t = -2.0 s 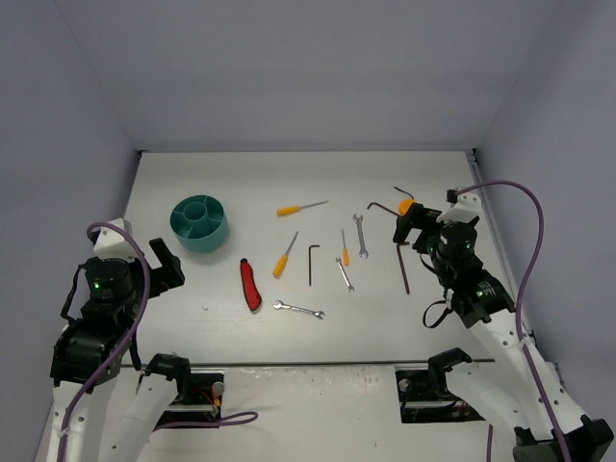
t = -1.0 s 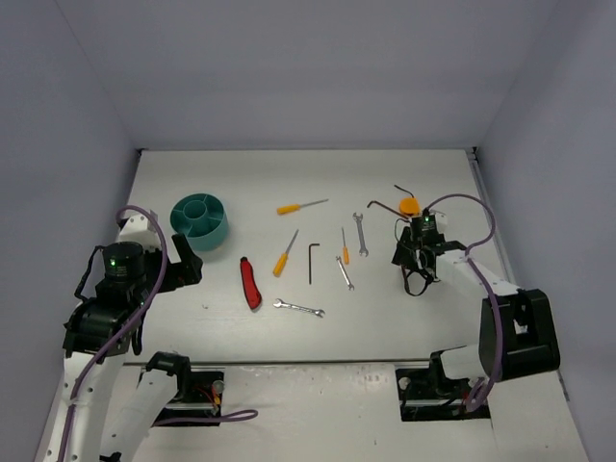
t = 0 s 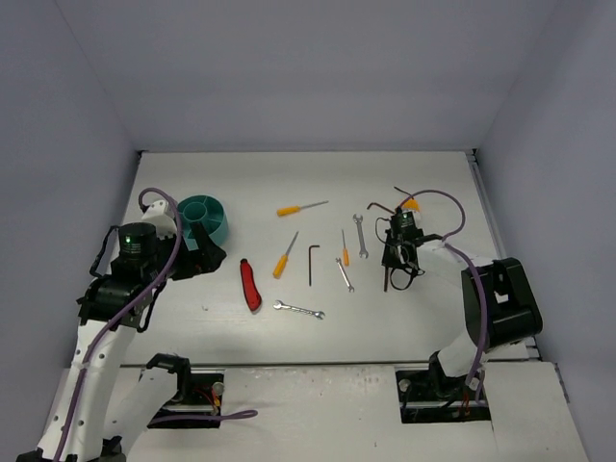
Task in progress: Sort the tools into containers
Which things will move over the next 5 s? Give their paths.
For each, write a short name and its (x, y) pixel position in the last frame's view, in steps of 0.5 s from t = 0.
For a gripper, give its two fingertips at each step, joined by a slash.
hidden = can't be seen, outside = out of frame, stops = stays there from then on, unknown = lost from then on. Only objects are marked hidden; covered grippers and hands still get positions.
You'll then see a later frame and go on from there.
large brown hex key: (388, 266) (367, 265) (337, 258) (322, 261) (318, 260) (294, 251) (193, 210) (167, 211) (170, 213) (172, 215) (175, 218)
robot's left gripper: (191, 259)/(225, 252) (251, 242)/(281, 237) (292, 223)/(321, 221) (304, 229)/(325, 227) (315, 232)/(322, 232) (292, 227)/(296, 227) (171, 181)/(176, 179) (150, 186)/(154, 184) (159, 197)/(163, 195) (161, 203)/(168, 199) (137, 195)/(164, 178)
robot's right gripper: (385, 263)/(389, 264) (367, 251)/(371, 250) (328, 262)/(331, 260) (317, 262)/(320, 259) (315, 261)/(318, 258) (301, 267)/(325, 249) (304, 273)/(329, 255) (309, 276)/(334, 257) (311, 278)/(337, 260) (315, 276)/(342, 261) (314, 269)/(337, 263)

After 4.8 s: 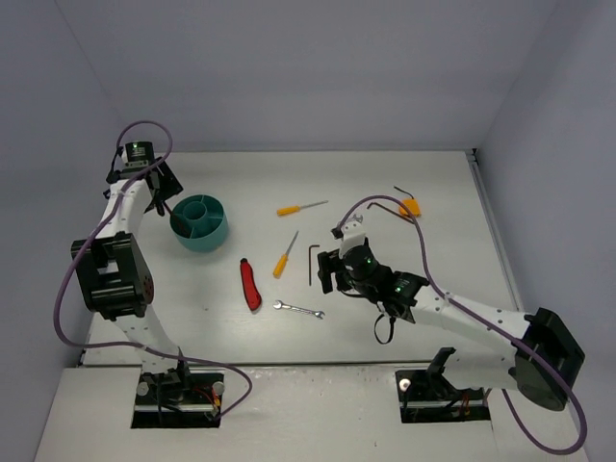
small brown hex key: (311, 263) (311, 263) (311, 263) hidden (321, 250) (317, 247) (311, 248) (307, 247) (270, 241) (214, 229) (179, 218)
robot's left gripper: (153, 207)/(175, 194) (141, 189)/(173, 174) (185, 228)/(217, 221) (218, 234)/(249, 230) (262, 236)/(288, 231) (287, 236)/(313, 234) (299, 231)/(317, 228) (310, 228)/(313, 228) (277, 227)/(280, 226) (160, 193)/(164, 191) (153, 191)/(156, 189)
robot's right gripper: (319, 273)/(344, 263) (309, 268)/(329, 265) (307, 269)/(320, 267) (317, 270)/(320, 270) (325, 265)/(329, 264) (317, 257)/(320, 256) (314, 259)/(317, 257) (313, 259)/(316, 257) (306, 264)/(331, 250) (314, 272)/(340, 257) (323, 271)/(350, 256)

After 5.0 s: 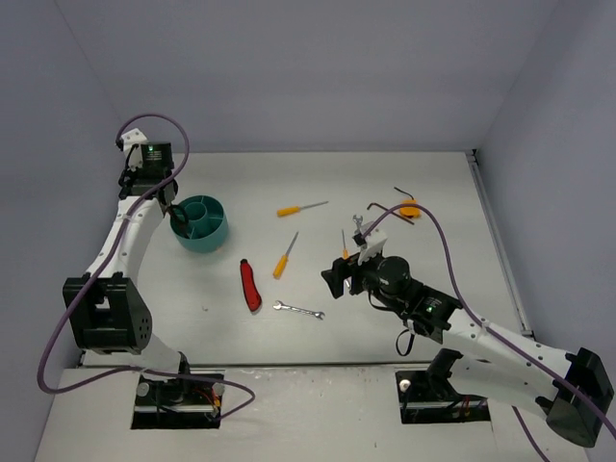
medium brown hex key: (390, 212) (390, 212) (390, 212) (390, 212) (390, 212) (390, 212) (387, 218) (384, 222) (381, 223) (378, 229) (370, 229)
robot's left gripper: (152, 190)/(155, 188) (159, 196)/(162, 195) (164, 203)/(169, 200) (160, 201)/(178, 191) (183, 218)/(209, 213) (196, 247)/(220, 244) (196, 247)/(220, 243) (195, 247)/(219, 243) (197, 247)/(221, 243) (225, 237)/(248, 235) (259, 226)/(282, 224)
robot's right gripper: (323, 271)/(349, 256) (326, 270)/(354, 256) (337, 260)/(367, 251) (354, 245)/(385, 242) (382, 210)/(408, 213) (380, 207)/(400, 202) (379, 215)/(396, 212) (374, 234)/(389, 234) (382, 231)/(388, 232) (379, 230)/(382, 230) (377, 227)/(381, 227)

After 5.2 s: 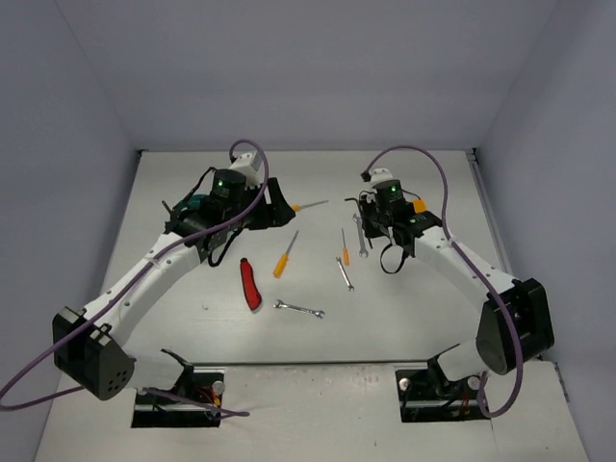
medium brown hex key: (363, 220) (329, 230) (322, 235) (317, 239) (274, 234) (179, 209) (173, 213) (174, 218) (174, 219) hidden (174, 219)
robot's left gripper: (273, 216)/(295, 214) (288, 220)/(310, 219) (295, 213)/(314, 212) (308, 214)/(311, 214) (279, 214)/(282, 213) (158, 190)/(162, 188) (154, 193)/(158, 192) (160, 202)/(165, 200) (153, 208)/(172, 198) (156, 210)/(179, 199) (168, 251)/(192, 243)
robot's right gripper: (363, 226)/(366, 225) (330, 235)/(333, 234) (320, 237)/(323, 235) (316, 241)/(318, 239) (307, 248)/(330, 232) (313, 256)/(337, 239) (317, 261)/(340, 244) (318, 264)/(341, 248) (312, 277)/(333, 261) (298, 317)/(312, 301) (290, 316)/(301, 302)

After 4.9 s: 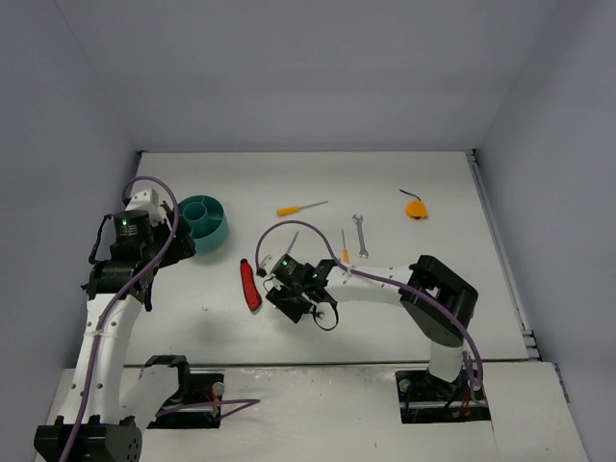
large silver wrench: (298, 309) (297, 313) (309, 293) (320, 276) (320, 276) (320, 277) (321, 281) (317, 274) (309, 264) (306, 264) (304, 262)
robot's left gripper: (168, 250)/(192, 243) (168, 251)/(192, 244) (167, 251)/(191, 244) (169, 253)/(193, 246) (173, 251)/(196, 245) (176, 250)/(199, 244) (219, 249)/(240, 243) (247, 242)/(266, 235) (271, 246)/(289, 240) (286, 242)/(303, 236) (299, 244)/(303, 242)
robot's right gripper: (290, 316)/(301, 301) (290, 314)/(292, 311) (312, 281)/(315, 279) (315, 277)/(324, 273) (316, 282)/(324, 277) (320, 282)/(323, 280) (323, 286)/(326, 284) (317, 278)/(320, 276) (307, 267)/(311, 264) (305, 269)/(308, 266) (302, 266)/(305, 264)

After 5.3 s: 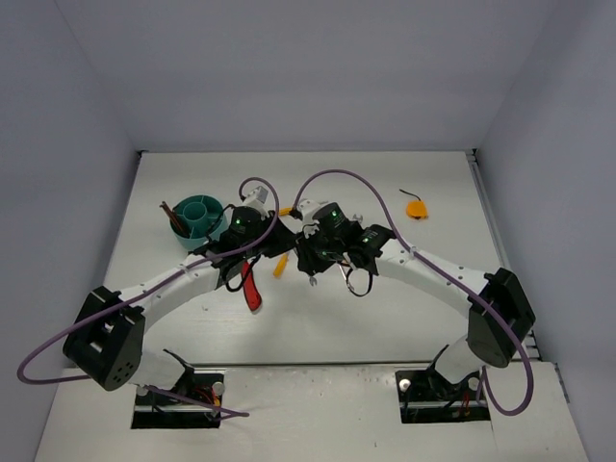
large silver wrench: (302, 261) (252, 214) (215, 184) (211, 192) (208, 196) (206, 197) (207, 198) (212, 210) (216, 211) stops
robot's left gripper: (299, 240)/(302, 239) (236, 181)/(239, 180) (206, 176)/(209, 175) (196, 178)/(199, 177) (196, 175)/(199, 174) (195, 177)/(198, 176) (197, 175)/(201, 174) (207, 191)/(210, 190) (217, 189)/(221, 189) (217, 186)/(230, 187) (219, 182)/(242, 182)
robot's right gripper: (299, 267)/(306, 262) (313, 261)/(328, 251) (330, 267)/(346, 258) (334, 268)/(351, 260) (334, 268)/(351, 260) (334, 269)/(351, 261) (334, 270)/(350, 262) (335, 272)/(351, 264) (335, 273)/(351, 266) (342, 268)/(359, 262) (339, 271)/(353, 266)

